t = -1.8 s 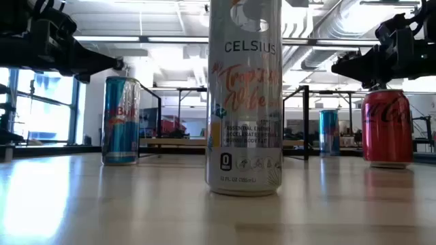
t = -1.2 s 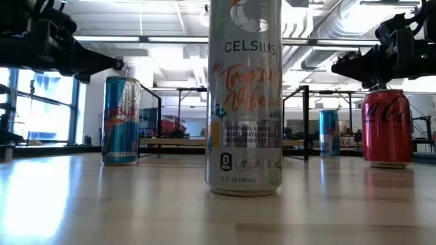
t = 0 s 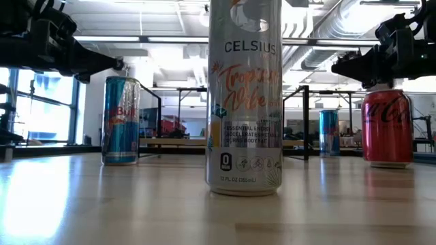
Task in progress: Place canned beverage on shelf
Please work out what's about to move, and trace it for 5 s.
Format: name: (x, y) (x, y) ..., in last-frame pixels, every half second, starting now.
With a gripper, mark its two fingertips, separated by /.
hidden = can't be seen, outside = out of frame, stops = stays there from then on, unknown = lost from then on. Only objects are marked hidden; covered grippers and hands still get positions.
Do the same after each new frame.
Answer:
robot's left gripper: (118, 63)/(118, 63) (118, 63)/(118, 63) (120, 59)/(121, 59) (120, 47)/(120, 47) (128, 33)/(127, 33) (170, 29)/(170, 29) (222, 58)/(222, 57) (244, 60)/(245, 55) (239, 64)/(240, 54) (243, 87)/(247, 78) (247, 101)/(253, 94)

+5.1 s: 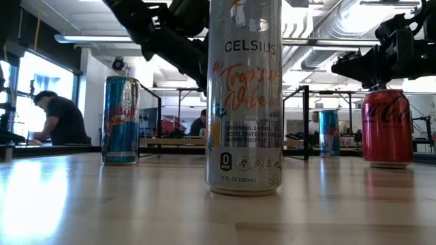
orange Fanta can: hidden hidden hidden hidden (203, 95) (197, 114) (194, 118) stops
robot's left gripper: (248, 104)/(255, 97) (247, 104)/(252, 100) (239, 91)/(241, 88) (211, 54)/(212, 50) (207, 72)/(209, 70) (198, 99)/(201, 99) (194, 101)/(198, 100) (191, 99)/(196, 98) (189, 99)/(193, 98) (184, 101)/(190, 101) (186, 86)/(191, 86)

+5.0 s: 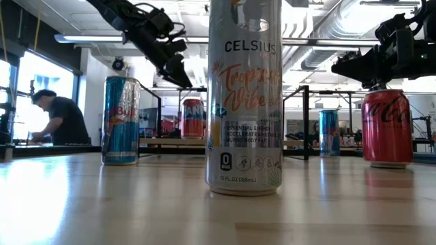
robot's left gripper: (186, 86)/(191, 86) (207, 71)/(209, 69) (216, 95)/(216, 95) (216, 92)/(216, 92) (214, 101)/(214, 101) (207, 108)/(207, 108) (204, 106)/(204, 106) (204, 98)/(204, 98) (209, 89)/(209, 89) (209, 88)/(209, 88) (214, 86)/(214, 86)

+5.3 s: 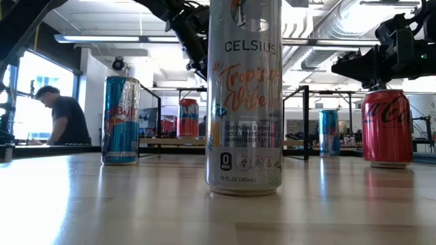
robot's left gripper: (214, 86)/(214, 86) (209, 71)/(209, 71) (200, 87)/(200, 87) (198, 93)/(198, 93) (198, 93)/(198, 93) (196, 102)/(196, 102) (195, 102)/(195, 102) (198, 86)/(198, 86) (212, 67)/(212, 67) (226, 70)/(226, 70) (212, 57)/(212, 57)

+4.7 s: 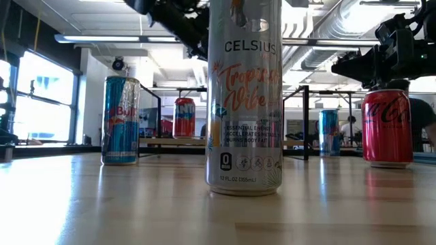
robot's left gripper: (224, 65)/(224, 65) (207, 52)/(207, 52) (205, 54)/(205, 54) (210, 47)/(210, 47) (203, 61)/(203, 61) stops
robot's right gripper: (332, 70)/(332, 70) (332, 70)/(332, 70) (332, 70)/(332, 70) (332, 70)/(332, 70) (332, 63)/(332, 63) (330, 50)/(330, 51) (328, 64)/(327, 69) (329, 70)/(338, 72) (325, 92)/(338, 92) (323, 109)/(337, 108) (321, 110)/(334, 110)

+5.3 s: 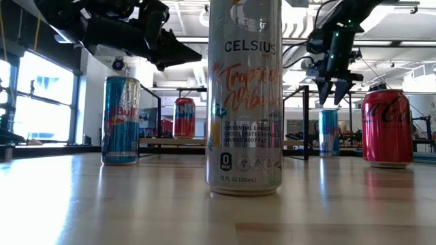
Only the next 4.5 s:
blue and silver Red Bull can: (329, 133) (328, 133) (328, 133) (331, 125) (324, 73) hidden hidden hidden hidden hidden
robot's left gripper: (202, 58)/(202, 58) (201, 59)/(201, 59) (201, 61)/(201, 61) (201, 59)/(201, 59) (201, 59)/(201, 59) (201, 59)/(201, 59) (202, 55)/(202, 55) (202, 51)/(202, 51) stops
robot's right gripper: (322, 104)/(334, 105) (321, 110)/(334, 111) (320, 118)/(332, 118) (324, 118)/(333, 119) (328, 61)/(340, 63) outside/(288, 5) (223, 56)/(233, 62) (222, 93)/(232, 97) (218, 100)/(231, 104) (221, 84)/(232, 87)

